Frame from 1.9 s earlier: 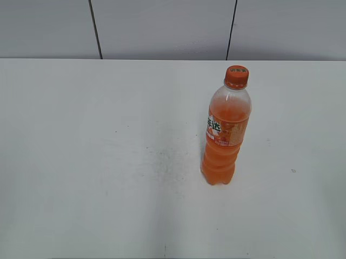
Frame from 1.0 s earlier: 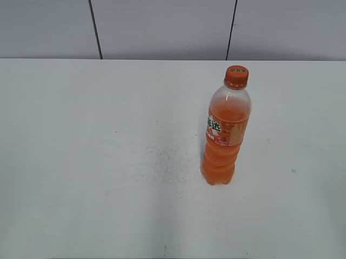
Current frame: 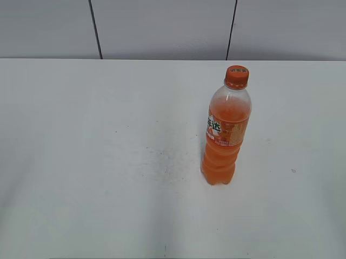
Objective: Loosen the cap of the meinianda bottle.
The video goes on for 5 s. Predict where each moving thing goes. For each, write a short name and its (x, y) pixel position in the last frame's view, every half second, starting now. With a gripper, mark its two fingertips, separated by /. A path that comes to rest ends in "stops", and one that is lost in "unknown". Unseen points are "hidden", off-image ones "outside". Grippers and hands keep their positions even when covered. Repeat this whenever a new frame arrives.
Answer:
robot's left gripper: outside outside (27, 55)/(45, 63) (116, 89)/(120, 102) (172, 115)/(173, 139) (210, 127)/(210, 152) (231, 132)/(234, 157) (234, 138)/(235, 155) (234, 138)/(235, 155) (234, 139)/(235, 156) (233, 142)/(234, 159)
robot's right gripper: outside outside outside outside outside outside outside outside outside (341, 33)/outside (238, 42)/(262, 40)

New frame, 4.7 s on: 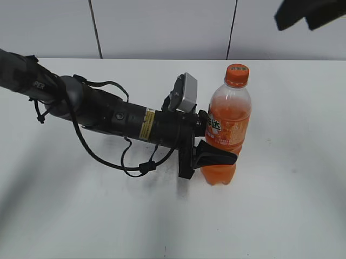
robot's right gripper: (283, 24)/(308, 23) (230, 54)/(253, 52) (230, 71)/(253, 69) (227, 78)/(249, 75) (231, 79)/(245, 74) (248, 81)/(242, 67) (250, 80)/(248, 56) (240, 56)/(272, 50) (231, 63)/(260, 61) (223, 73)/(248, 71) (228, 78)/(242, 76)

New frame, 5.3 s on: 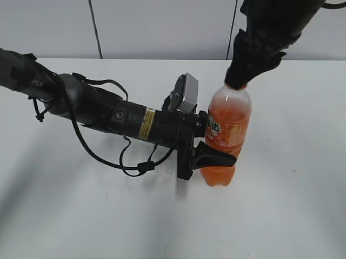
robot's right gripper: (236, 81)/(242, 71) (247, 81)/(240, 67) (244, 71)/(240, 39) (244, 50)/(276, 47) (224, 71)/(253, 69) (229, 77)/(244, 75) (240, 84)/(232, 70) (239, 84)/(230, 58) (232, 59)/(253, 43) (224, 58)/(255, 59) (226, 76)/(245, 75)

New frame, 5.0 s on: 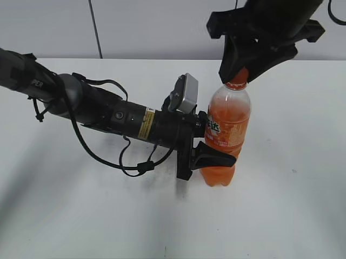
orange bottle cap: (237, 74) (236, 74) (236, 73) (237, 71) (240, 66) (252, 49) (266, 77) (280, 107) (294, 138) (289, 141) (289, 141)
robot's right gripper: (226, 77)/(243, 76) (231, 82)/(236, 71) (238, 83)/(230, 69) (238, 84)/(230, 69) (239, 82)/(231, 67) (249, 61)/(251, 47) (314, 48)/(329, 43) (309, 105)/(323, 103) (285, 140)/(297, 139) (280, 140)/(296, 139) (278, 143)/(301, 142)

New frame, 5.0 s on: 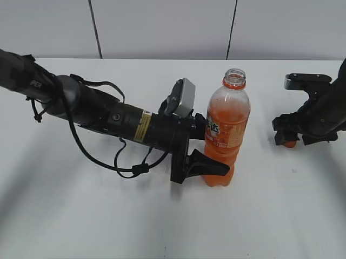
robot's left gripper: (228, 143)/(229, 163) (187, 151)/(181, 171) (148, 84)/(154, 99) (52, 44)/(69, 57) (28, 100)/(47, 110) outside/(13, 34) outside outside stops
robot's right gripper: (278, 143)/(301, 142) (283, 129)/(307, 128) (298, 84)/(323, 78) (309, 51)/(334, 39) outside outside outside outside stops

